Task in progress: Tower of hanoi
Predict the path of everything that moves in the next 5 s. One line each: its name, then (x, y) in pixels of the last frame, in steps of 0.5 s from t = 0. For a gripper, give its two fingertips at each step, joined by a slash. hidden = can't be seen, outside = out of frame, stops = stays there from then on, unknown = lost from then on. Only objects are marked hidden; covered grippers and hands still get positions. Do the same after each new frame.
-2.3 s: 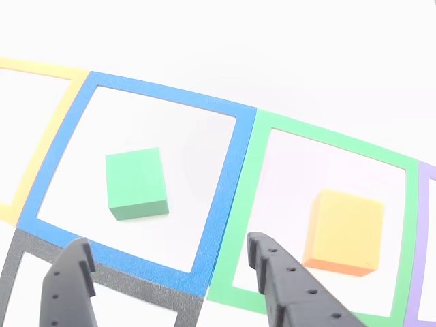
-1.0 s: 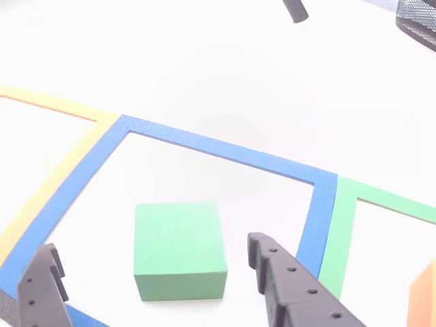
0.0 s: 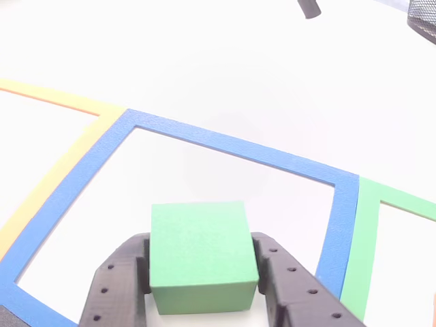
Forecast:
green cube: (203, 258) (203, 258) (203, 257) (203, 257) (203, 257) (203, 257) (203, 257) (203, 257) (203, 257) (203, 257) (204, 288)
small red cube: hidden hidden hidden (409, 262) (320, 212) (342, 203) (376, 217) (408, 237) (435, 249) (435, 233) (430, 262)
flat purple block: hidden hidden hidden (393, 270) (314, 220) (332, 215) (364, 231) (394, 253) (420, 266) (428, 249) (417, 275)
black robot gripper: (147, 234)/(253, 234) (147, 234)/(253, 234) (147, 234)/(253, 234) (147, 234)/(253, 233) (147, 234)/(253, 233) (147, 234)/(253, 233) (147, 234)/(253, 233) (147, 234)/(253, 233) (147, 234)/(253, 233) (147, 234)/(253, 233) (177, 235)/(252, 233)

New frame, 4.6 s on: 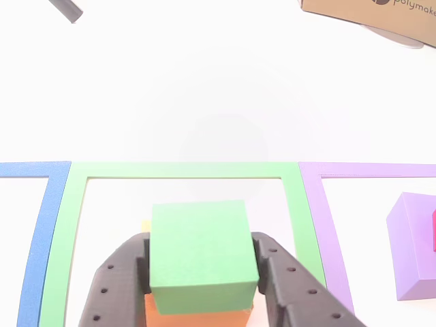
green cube: (203, 258) (204, 295) (186, 311) (109, 244) (87, 223) (18, 285) hidden hidden hidden hidden hidden
small red cube: (435, 230) (428, 270) (397, 283) (278, 197) (216, 171) (195, 205) (190, 248) (182, 253) (189, 251) (215, 252) (215, 252)
flat purple block: (429, 246) (414, 283) (379, 293) (273, 206) (215, 181) (196, 219) (191, 265) (185, 273) (190, 272) (211, 272) (230, 241)
black robot gripper: (147, 234)/(253, 233) (184, 236)/(252, 233) (214, 237)/(251, 234) (216, 237)/(251, 234) (200, 237)/(251, 234) (122, 235)/(251, 234) (90, 238)/(251, 234) (89, 238)/(251, 234) (118, 236)/(251, 233) (176, 234)/(252, 233) (176, 234)/(252, 233)

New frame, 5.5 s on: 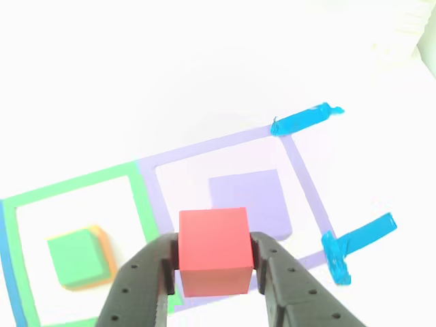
green cube: (79, 259) (162, 171) (191, 178) (211, 243) (221, 286) (211, 284) (193, 283) hidden hidden hidden (102, 228)
small red cube: (215, 252) (215, 252) (215, 252) (215, 252) (215, 252) (215, 252) (211, 257) (213, 286) (200, 279) (168, 228) (100, 217)
flat purple block: (251, 208) (288, 153) (329, 169) (386, 231) (419, 269) (418, 267) (409, 265) (389, 283) (348, 271) (285, 221) (222, 194)
black robot gripper: (176, 234)/(252, 233) (176, 234)/(252, 233) (176, 234)/(252, 233) (176, 234)/(252, 233) (176, 234)/(252, 233) (176, 234)/(252, 233) (137, 235)/(251, 234) (178, 236)/(251, 234) (212, 237)/(251, 234) (216, 237)/(251, 234) (156, 239)/(251, 234)

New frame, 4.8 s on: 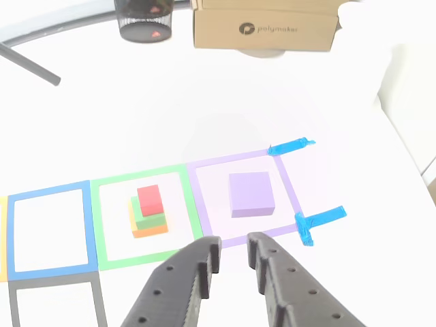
green cube: (148, 211) (48, 248) hidden hidden hidden hidden hidden hidden hidden hidden hidden
small red cube: (151, 200) (42, 237) hidden hidden hidden hidden hidden hidden hidden hidden hidden
flat purple block: (251, 195) (188, 192) (159, 218) (139, 252) (119, 286) (112, 286) (115, 277) (120, 266) (132, 249) (146, 243) (160, 236)
black robot gripper: (219, 237)/(251, 234) (84, 242)/(251, 234) (44, 247)/(251, 234) (29, 251)/(251, 234) (14, 255)/(251, 234) (15, 255)/(251, 234) (20, 253)/(251, 234) (29, 250)/(251, 233) (42, 247)/(251, 233) (58, 244)/(252, 233) (74, 241)/(253, 233)

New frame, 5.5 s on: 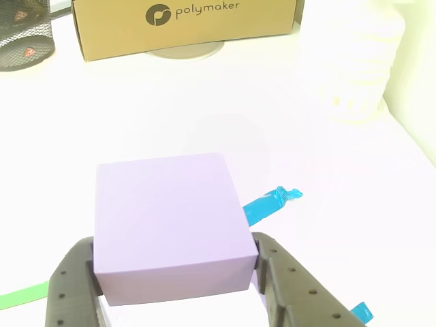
green cube: hidden (162, 293) (235, 276) (320, 291) (401, 326) (432, 318) hidden hidden hidden hidden hidden
small red cube: hidden hidden (263, 264) (334, 291) (431, 325) hidden hidden hidden hidden hidden hidden
flat purple block: (174, 230) (174, 230) (174, 230) (174, 230) (174, 230) (174, 230) (174, 230) (174, 229) (175, 234) (178, 260) (178, 325)
black robot gripper: (91, 238)/(254, 234) (91, 238)/(254, 234) (91, 238)/(254, 234) (91, 238)/(254, 234) (91, 238)/(254, 234) (91, 238)/(254, 234) (91, 238)/(254, 234) (91, 238)/(254, 234) (84, 239)/(254, 234) (50, 245)/(251, 234) (157, 234)/(251, 234)

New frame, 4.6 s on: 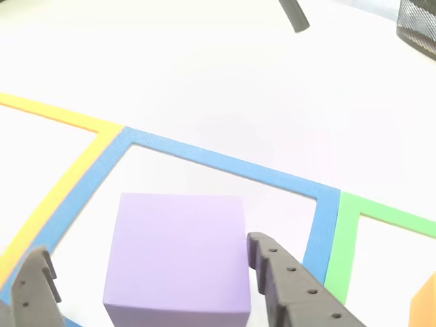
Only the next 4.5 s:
green cube: hidden hidden hidden (223, 241) (183, 266) (142, 292) (139, 303) (154, 287) (170, 279) (191, 284)
small red cube: hidden hidden (322, 284) (231, 230) (188, 252) (145, 274) (143, 278) (160, 258) (180, 248) (205, 251)
flat purple block: (178, 266) (168, 324) (130, 283) (98, 235) (54, 268) (10, 300) (0, 318) (0, 317) (0, 308) (1, 293)
black robot gripper: (44, 247)/(251, 234) (172, 235)/(251, 234) (216, 237)/(251, 234) (194, 238)/(251, 234) (138, 239)/(251, 234) (82, 241)/(251, 234) (71, 241)/(251, 234) (72, 241)/(251, 234) (96, 238)/(251, 234) (135, 234)/(251, 234)

